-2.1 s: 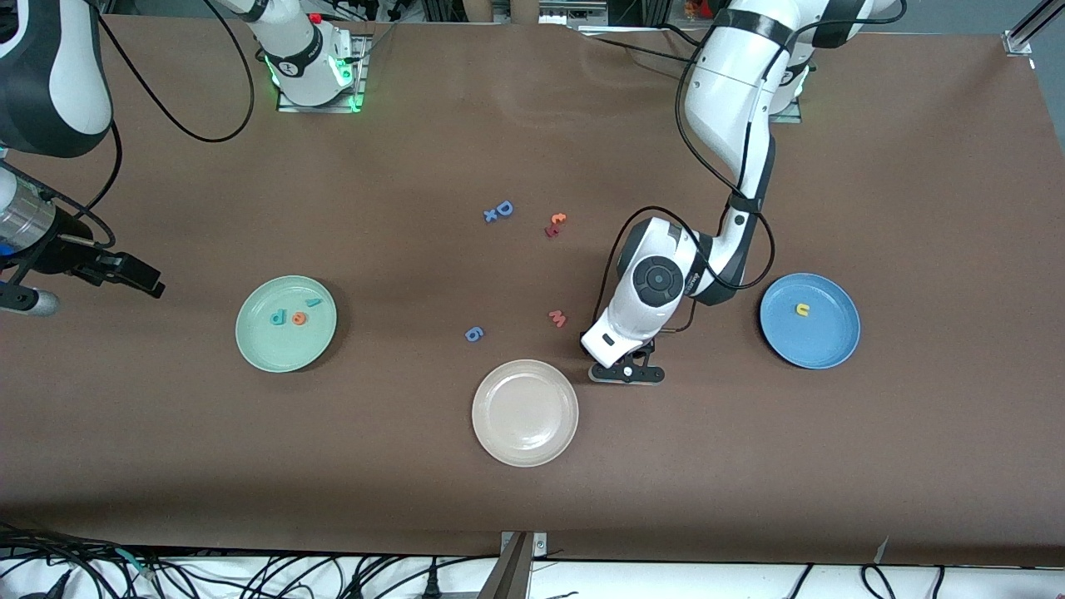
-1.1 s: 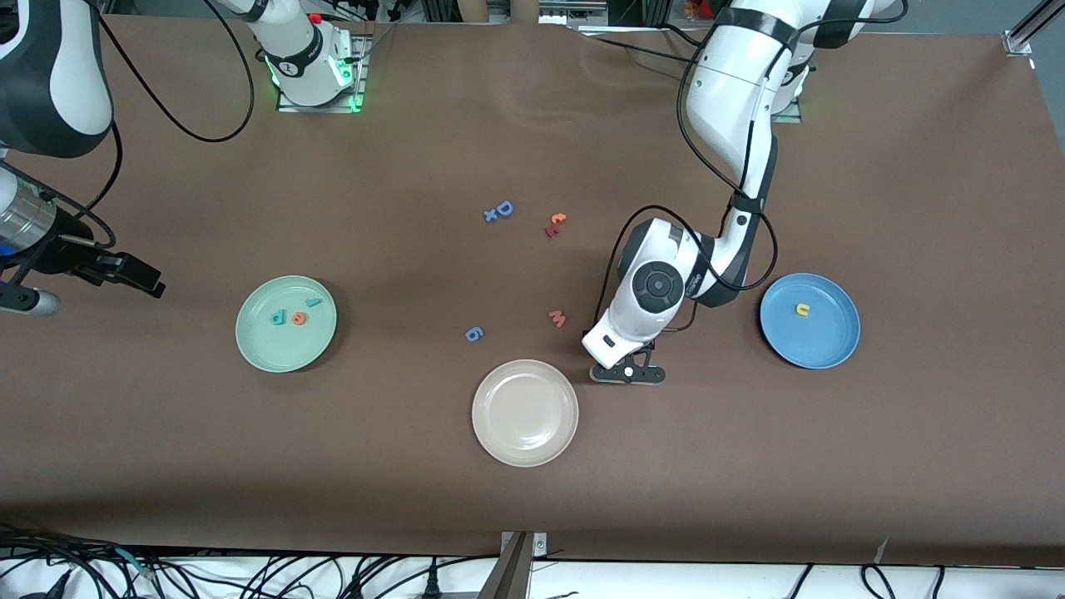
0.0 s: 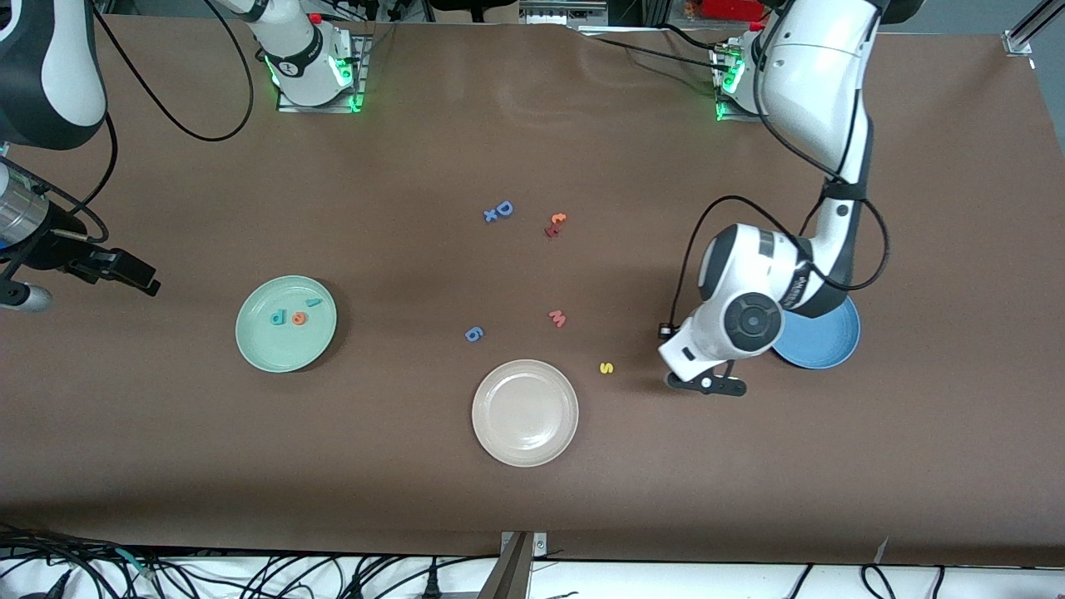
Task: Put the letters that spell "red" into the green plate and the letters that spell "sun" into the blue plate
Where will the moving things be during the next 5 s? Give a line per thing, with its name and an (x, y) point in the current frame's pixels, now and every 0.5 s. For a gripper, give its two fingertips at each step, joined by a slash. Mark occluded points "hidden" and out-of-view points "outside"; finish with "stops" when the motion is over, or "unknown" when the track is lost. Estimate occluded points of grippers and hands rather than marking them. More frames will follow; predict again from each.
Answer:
robot's left gripper: (681, 333)/(694, 335) (751, 318)/(763, 320) (800, 310)/(813, 314) (783, 312)/(824, 328) (734, 325)/(778, 339) (666, 340)/(710, 353) (617, 348)/(662, 356) (610, 358)/(655, 365) (600, 371)/(644, 376) (589, 365)/(633, 369) (591, 365)/(632, 369)
robot's right gripper: (101, 279)/(155, 290) (86, 266)/(141, 277) (70, 254)/(128, 263) (96, 242)/(154, 249) (96, 233)/(157, 239) stops

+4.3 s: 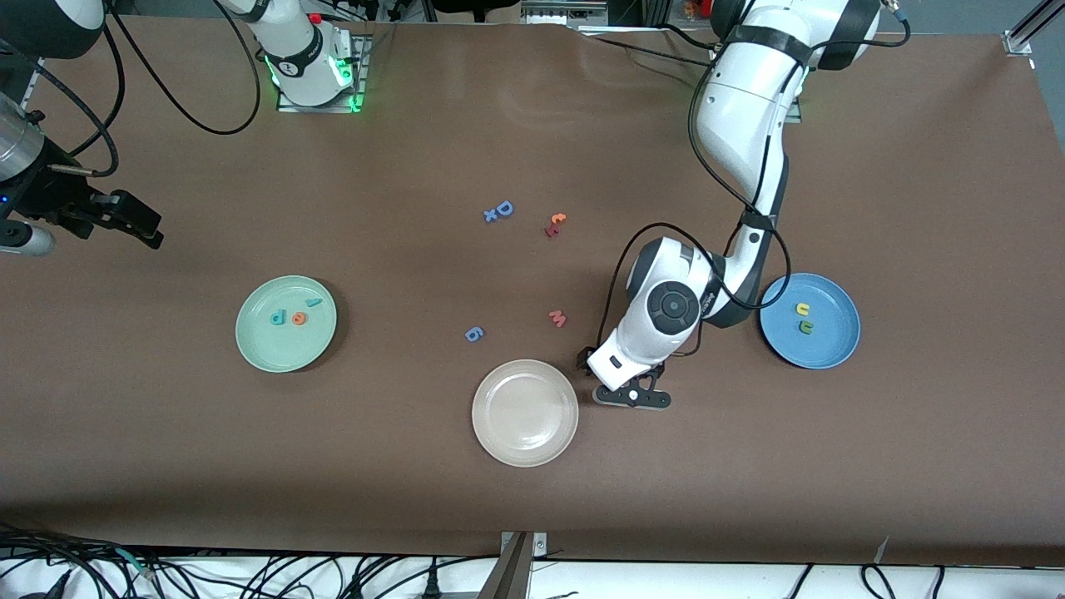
robot's left gripper: (592, 366)/(635, 371) (590, 365)/(633, 369) (594, 365)/(624, 368) (600, 366)/(619, 368) (597, 364)/(613, 365) (596, 363)/(611, 364) (597, 363)/(611, 364) (602, 360)/(616, 362) (625, 355)/(638, 357) (651, 351)/(664, 353) (712, 330)/(726, 334)

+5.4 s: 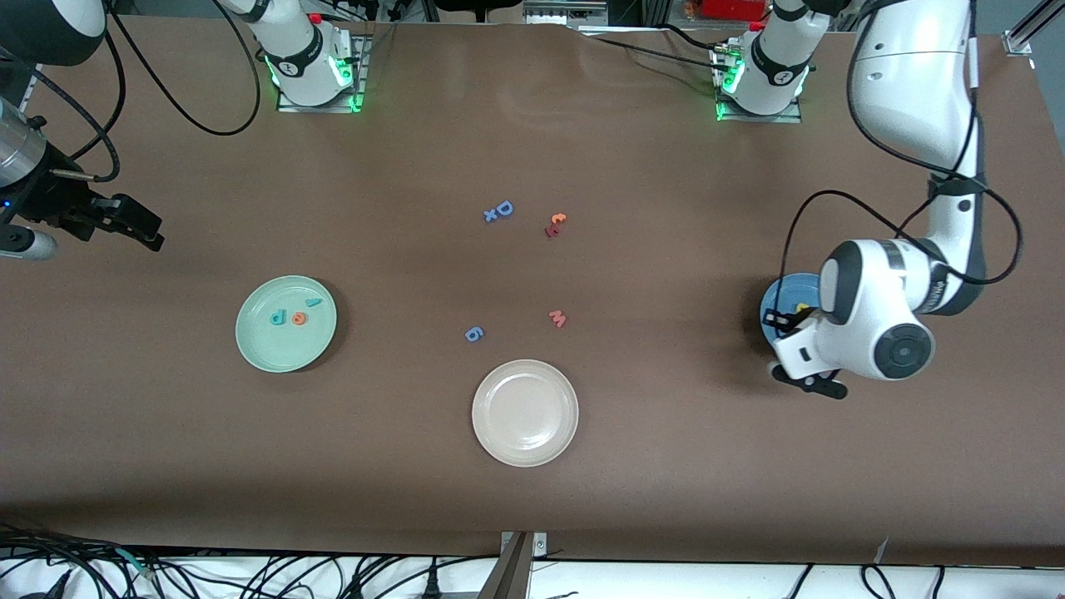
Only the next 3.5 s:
robot's left gripper: (776, 315)/(789, 319) (805, 312)/(822, 317) (804, 329)/(850, 343) (819, 337)/(871, 353) (842, 309)/(899, 318) (870, 257)/(933, 264) (904, 240)/(976, 246) (922, 242)/(995, 246)

